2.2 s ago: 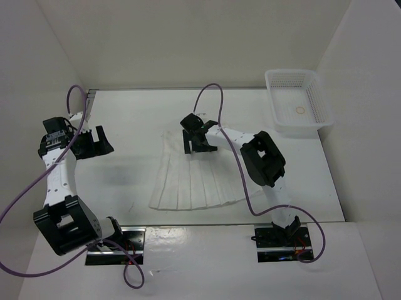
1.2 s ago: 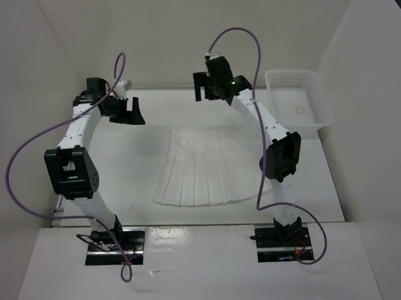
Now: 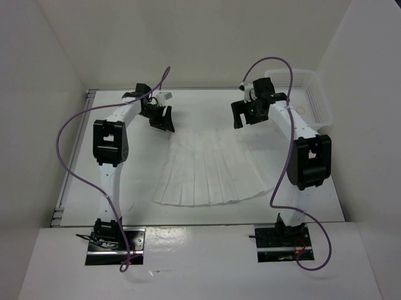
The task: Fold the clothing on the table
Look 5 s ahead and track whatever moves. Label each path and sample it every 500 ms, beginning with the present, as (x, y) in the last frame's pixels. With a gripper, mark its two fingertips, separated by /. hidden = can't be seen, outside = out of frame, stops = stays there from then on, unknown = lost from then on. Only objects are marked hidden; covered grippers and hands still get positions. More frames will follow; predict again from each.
white pleated skirt: (208, 167) (208, 169) (209, 169) (209, 169) (209, 167) (209, 167) (209, 167) (209, 166) (207, 163) (206, 155) (205, 144)
robot's left gripper: (167, 130)/(175, 131) (173, 131)/(177, 132) (175, 132)/(176, 133) (174, 131)/(176, 131) (175, 130)/(176, 130) (175, 131)/(177, 131) (176, 129)/(178, 129) (177, 128)/(177, 128) (170, 121)/(170, 121) (166, 124)/(166, 124) (167, 110)/(167, 110)
robot's right gripper: (235, 127)/(252, 122) (234, 125)/(251, 120) (233, 129)/(248, 125) (242, 125)/(250, 124) (238, 125)/(244, 125) (234, 125)/(239, 124) (234, 126)/(235, 126) (235, 124)/(235, 124) (230, 116)/(230, 116) (233, 118)/(233, 118) (236, 100)/(236, 100)

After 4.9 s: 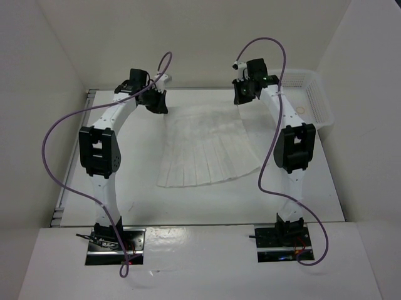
white pleated skirt: (205, 146) (205, 135) (208, 149) (210, 152) (209, 124) (209, 135) (206, 139) (186, 142) stops
robot's left gripper: (166, 112)/(166, 112) (167, 98)/(167, 98) (168, 116)/(168, 116) (166, 120)/(166, 120) (167, 89)/(167, 89) (170, 121)/(170, 121) (168, 126)/(168, 126) (152, 135)/(153, 136) (139, 141)/(150, 148) (131, 141)/(143, 145) (135, 144)/(148, 147)
robot's right gripper: (236, 103)/(236, 103) (239, 97)/(239, 97) (243, 109)/(243, 109) (242, 112)/(242, 112) (245, 87)/(245, 87) (244, 114)/(244, 114) (243, 119)/(243, 119) (259, 132)/(259, 132) (251, 136)/(264, 128) (220, 126)/(236, 119) (183, 142)/(199, 134)

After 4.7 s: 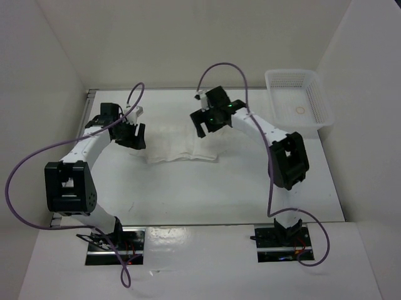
white pleated skirt: (186, 142) (186, 142) (186, 142) (189, 144) (193, 147) (197, 149) (198, 150) (200, 151) stops
robot's left gripper: (133, 143)/(146, 147) (135, 144)/(148, 147) (134, 146)/(150, 148) (133, 146)/(150, 148) (131, 145)/(148, 147) (134, 148)/(151, 153) (147, 148)/(162, 153) (152, 146)/(167, 151) (152, 142)/(168, 148) (143, 140)/(161, 144) (130, 140)/(149, 141)
robot's right gripper: (199, 135)/(214, 127) (186, 139)/(203, 132) (176, 140)/(194, 134) (177, 148)/(194, 141) (186, 154)/(201, 143) (199, 151)/(212, 141) (199, 152)/(212, 141) (202, 155)/(214, 144) stops

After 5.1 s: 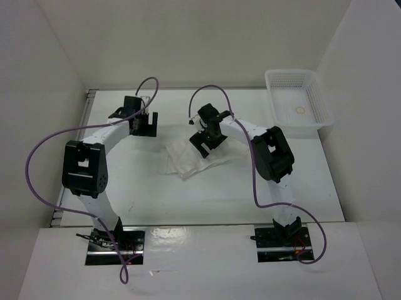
robot's left gripper: (137, 133)/(155, 134) (154, 122)/(166, 124) (171, 148)/(176, 147) (174, 153)/(177, 150) (169, 158)/(173, 153) (168, 159)/(173, 153) (167, 158)/(172, 153) (160, 146)/(167, 144) (155, 144)/(164, 143) (160, 145)/(168, 144) (160, 145)/(169, 144)
robot's right gripper: (204, 157)/(217, 145) (203, 139)/(217, 126) (233, 128)/(250, 118) (231, 132)/(248, 121) (229, 136)/(245, 125) (220, 150)/(234, 139) (223, 140)/(238, 129) (226, 141)/(241, 131) (226, 141)/(242, 130) (224, 142)/(240, 132) (211, 141)/(226, 131)

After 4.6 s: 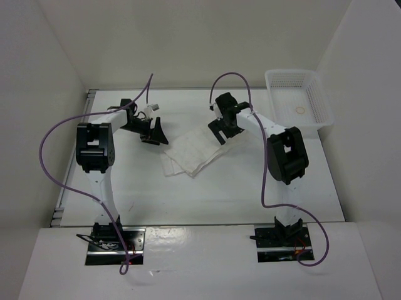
white pleated skirt: (202, 147) (202, 147) (202, 148) (202, 148) (201, 153) (201, 157) (202, 156) (202, 156) (203, 155) (194, 147) (195, 143)
robot's left gripper: (160, 145)/(168, 144) (160, 146)/(169, 144) (159, 146)/(169, 145) (155, 145)/(165, 145) (166, 161)/(171, 157) (162, 168)/(169, 160) (159, 176)/(169, 168) (167, 164)/(176, 155) (174, 159)/(178, 156) (165, 142)/(165, 142) (164, 146)/(164, 146)
robot's right gripper: (223, 143)/(239, 132) (208, 140)/(222, 130) (206, 153)/(219, 143) (206, 153)/(219, 143) (206, 153)/(219, 143) (207, 155)/(221, 145) (208, 155)/(221, 145) (208, 156)/(222, 145) (209, 156)/(223, 146) (210, 156)/(223, 146) (213, 148)/(227, 137)

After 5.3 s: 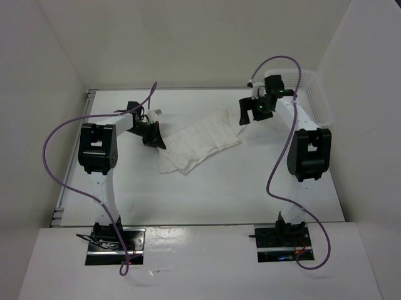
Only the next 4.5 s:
white pleated skirt: (199, 142) (199, 142) (199, 143) (199, 143) (198, 145) (197, 146) (198, 146) (197, 143) (190, 147) (186, 151)
robot's right gripper: (239, 124)/(254, 120) (236, 135)/(249, 132) (235, 128)/(247, 123) (233, 126)/(244, 122) (230, 132)/(238, 127) (231, 136)/(234, 134) (234, 137)/(234, 137) (233, 124)/(233, 124) (206, 126)/(206, 126) (192, 128)/(192, 128)

